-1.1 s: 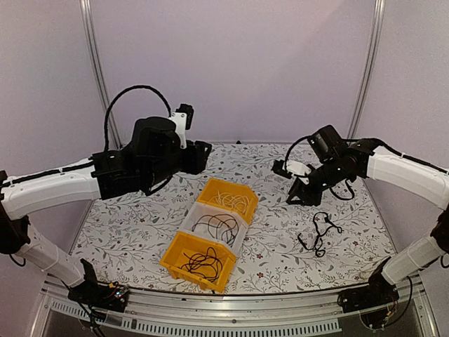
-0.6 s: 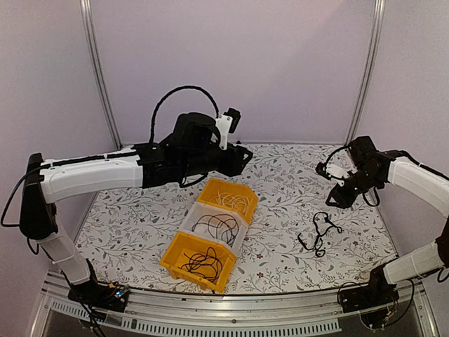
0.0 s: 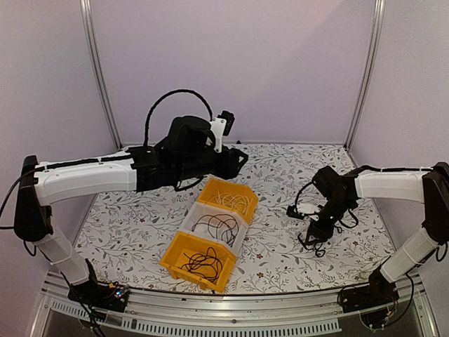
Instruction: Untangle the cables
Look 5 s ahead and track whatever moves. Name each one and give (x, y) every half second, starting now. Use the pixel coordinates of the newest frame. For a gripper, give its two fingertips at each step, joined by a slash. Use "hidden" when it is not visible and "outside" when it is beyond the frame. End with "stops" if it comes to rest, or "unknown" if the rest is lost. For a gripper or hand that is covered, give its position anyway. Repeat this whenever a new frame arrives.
flat black cable: (320, 234) (320, 234) (315, 211) (317, 183) (322, 157) (322, 132) (317, 126) (286, 150) (252, 175) (222, 210) (225, 216)
robot's left gripper: (232, 154)/(247, 158) (230, 155)/(246, 159) (247, 145)/(265, 154) (294, 150)/(309, 165) (319, 179)/(325, 187) (317, 208)/(319, 210) (303, 191)/(303, 191) (261, 175)/(261, 176) (203, 195)/(203, 195) (200, 223)/(200, 223) (197, 235)/(204, 241)
robot's right gripper: (307, 244)/(310, 234) (296, 239)/(296, 239) (294, 161)/(294, 161) (299, 117)/(299, 116) (313, 69)/(313, 69) (330, 14)/(330, 14) (339, 10)/(339, 10) (313, 50)/(314, 50) (274, 96)/(274, 96) (239, 151)/(239, 151) (237, 159)/(237, 159)

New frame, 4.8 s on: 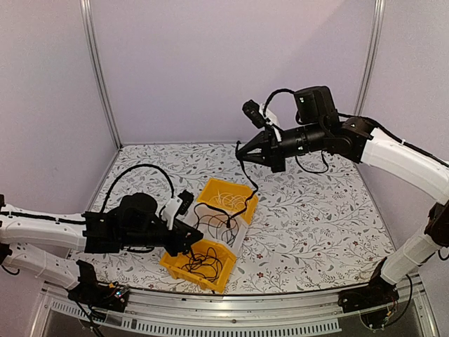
flat black cable: (226, 216) (221, 217) (208, 220) (190, 226) (183, 235) (196, 247) (189, 248) (196, 256) (200, 258) stops
robot's left gripper: (200, 234)/(203, 237) (188, 230)/(196, 237) (144, 208)/(154, 211) (135, 204)/(145, 207) (133, 205)/(144, 208) (133, 205)/(144, 208) (129, 202)/(141, 204) (128, 202)/(139, 205) (129, 201)/(141, 203) (136, 179)/(154, 182) (141, 142)/(160, 140)
robot's right gripper: (237, 157)/(237, 156) (229, 166)/(229, 165) (186, 167)/(186, 167) (143, 179)/(143, 179) (144, 196)/(144, 196) (172, 228)/(172, 227) (141, 232)/(141, 231) (170, 241)/(170, 241) (191, 249)/(191, 249) (189, 249)/(190, 237) (234, 169)/(241, 153)

